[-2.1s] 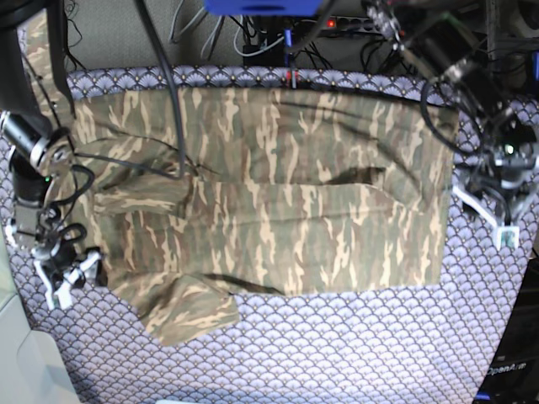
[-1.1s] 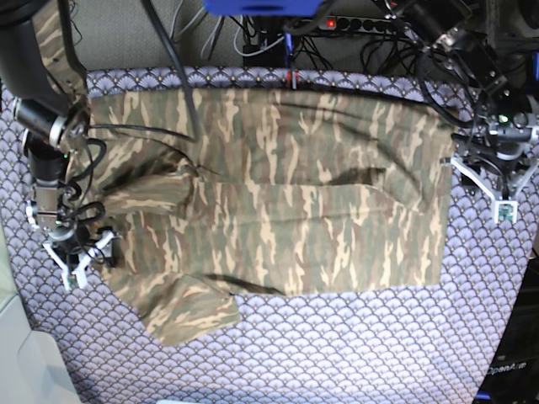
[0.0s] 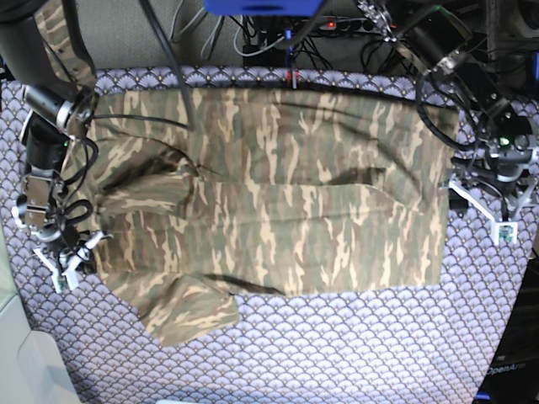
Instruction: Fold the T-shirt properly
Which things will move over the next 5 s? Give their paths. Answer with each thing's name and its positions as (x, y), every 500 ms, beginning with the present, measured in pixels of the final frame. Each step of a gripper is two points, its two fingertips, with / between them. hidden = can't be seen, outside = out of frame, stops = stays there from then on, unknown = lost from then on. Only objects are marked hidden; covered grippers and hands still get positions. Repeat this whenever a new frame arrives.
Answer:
camouflage T-shirt: (256, 199) (256, 199) (256, 199) (256, 199) (256, 199) (256, 199) (256, 199) (256, 199) (256, 199) (256, 198) (254, 187)
robot's left gripper: (497, 212)/(459, 213) (493, 206)/(454, 207) (486, 198)/(446, 199) (488, 187)/(449, 187) (488, 182)/(448, 182) (486, 185)/(447, 185) (488, 256)/(449, 260) (452, 273)/(419, 283) (444, 272)/(414, 282) (442, 262)/(414, 273) (427, 260)/(426, 260)
robot's right gripper: (97, 269)/(96, 270) (97, 277)/(78, 281) (91, 272)/(73, 274) (97, 255)/(79, 257) (98, 251)/(86, 252) (88, 246)/(86, 246) (97, 237)/(94, 237) (95, 236)/(93, 236) (92, 235)/(89, 236) (92, 235)/(89, 236) (88, 241)/(85, 241)

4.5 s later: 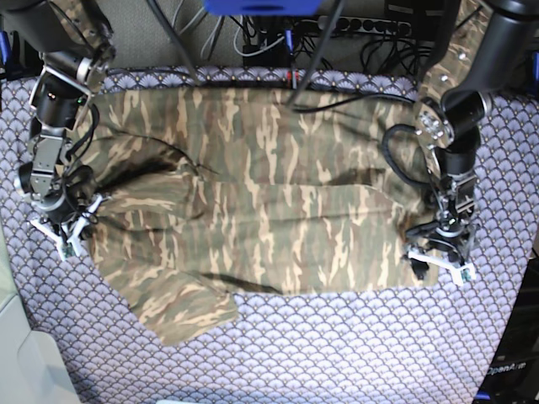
camouflage T-shirt: (256, 199) (254, 188) (253, 177) (251, 167) (247, 158) (244, 149) (240, 141) (238, 137) stops
robot's left gripper: (443, 262)/(414, 274) (425, 263)/(424, 263) (446, 247)/(445, 247) (458, 223)/(457, 224) (461, 201)/(460, 201) (450, 173)/(450, 174) (444, 168)/(443, 168) (448, 166)/(447, 166) (459, 162)/(437, 161) (453, 159)/(430, 156) (450, 159)/(427, 156)
robot's right gripper: (92, 235)/(89, 236) (90, 238)/(88, 239) (76, 240)/(74, 241) (64, 204)/(61, 204) (54, 151)/(51, 152) (61, 125)/(58, 126) (48, 115)/(45, 115) (64, 93)/(61, 93) (69, 90)/(61, 91) (57, 90)/(43, 91) (60, 163)/(37, 167)

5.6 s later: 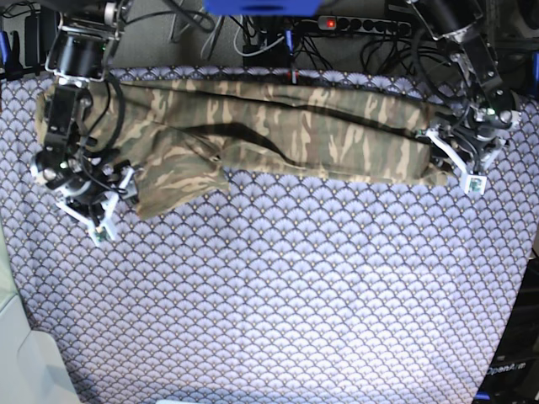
robot's right gripper: (136, 200)/(108, 211) (142, 208)/(115, 219) (153, 208)/(127, 217) (156, 202)/(132, 209) (154, 185)/(133, 193) (154, 180)/(148, 183) (142, 187)/(141, 188) (104, 163)/(102, 164) (103, 133)/(101, 134) (107, 114)/(105, 115) (101, 105)/(99, 106)

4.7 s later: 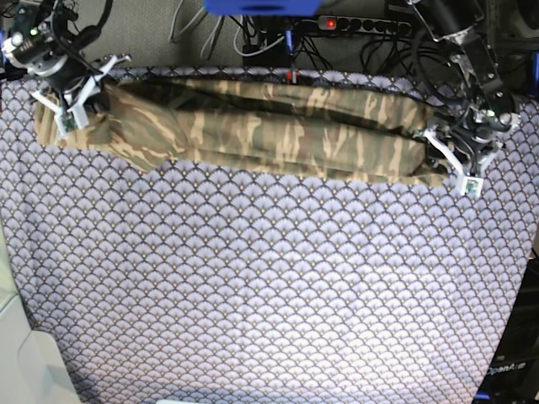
camouflage T-shirt: (240, 127) (240, 126) (240, 126) (240, 126) (241, 126) (242, 126) (242, 127) (241, 127) (251, 127) (255, 127) (257, 128)
robot's left gripper: (447, 161)/(424, 157) (447, 161)/(424, 157) (447, 161)/(424, 157) (447, 161)/(424, 157) (447, 161)/(424, 157) (448, 161)/(425, 157) (445, 161)/(417, 157) (433, 161)/(405, 157) (467, 153)/(438, 150) (486, 134)/(458, 136) (496, 125)/(469, 129)
robot's right gripper: (108, 108)/(106, 108) (90, 115)/(88, 115) (93, 107)/(91, 108) (83, 104)/(56, 110) (80, 117)/(52, 122) (86, 122)/(61, 125) (92, 123)/(66, 127) (95, 123)/(69, 128) (101, 127)/(75, 133) (105, 127)/(78, 133) (110, 127)/(84, 134)

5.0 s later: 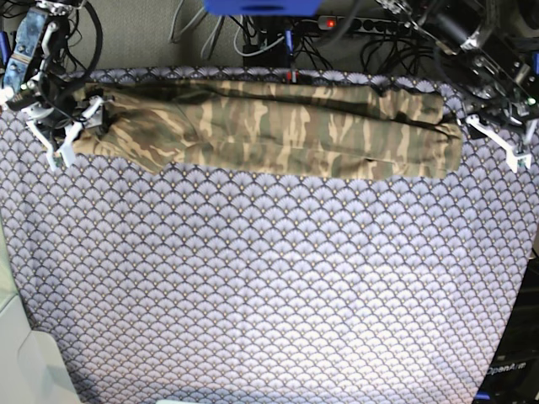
camouflage T-shirt: (257, 128) (257, 128) (257, 128) (257, 128) (257, 128) (257, 129) (257, 130) (257, 130) (256, 130) (249, 130) (241, 131)
robot's left gripper: (495, 124)/(468, 128) (505, 133)/(475, 139) (471, 139)/(443, 145) (462, 137)/(434, 143) (454, 136)/(427, 142) (450, 137)/(423, 143) (444, 136)/(417, 142) (438, 135)/(421, 139) (424, 138)/(422, 139) (429, 141)/(427, 141) (395, 162)/(393, 161)
robot's right gripper: (110, 127)/(84, 134) (110, 127)/(84, 134) (110, 127)/(84, 134) (111, 126)/(84, 133) (111, 126)/(85, 133) (114, 126)/(88, 134) (117, 127)/(91, 135) stops

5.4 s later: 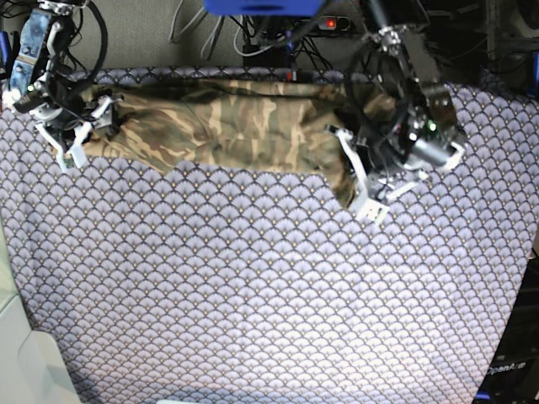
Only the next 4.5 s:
camouflage T-shirt: (236, 131) (222, 130) (208, 129) (198, 129) (194, 128) stops
robot's left gripper: (348, 167)/(346, 166) (315, 171)/(313, 171) (272, 168)/(270, 170) (225, 157)/(223, 158) (201, 144)/(199, 145) (196, 146)/(194, 147) (186, 167)/(154, 176) (260, 150)/(243, 154) (296, 144)/(281, 149) (303, 152)/(289, 157)
robot's right gripper: (120, 127)/(94, 135) (120, 127)/(94, 135) (120, 127)/(94, 135) (120, 126)/(94, 135) (119, 126)/(93, 135) (119, 126)/(93, 135) (119, 126)/(93, 135) (113, 127)/(86, 137) (70, 134)/(42, 143) (47, 135)/(17, 140)

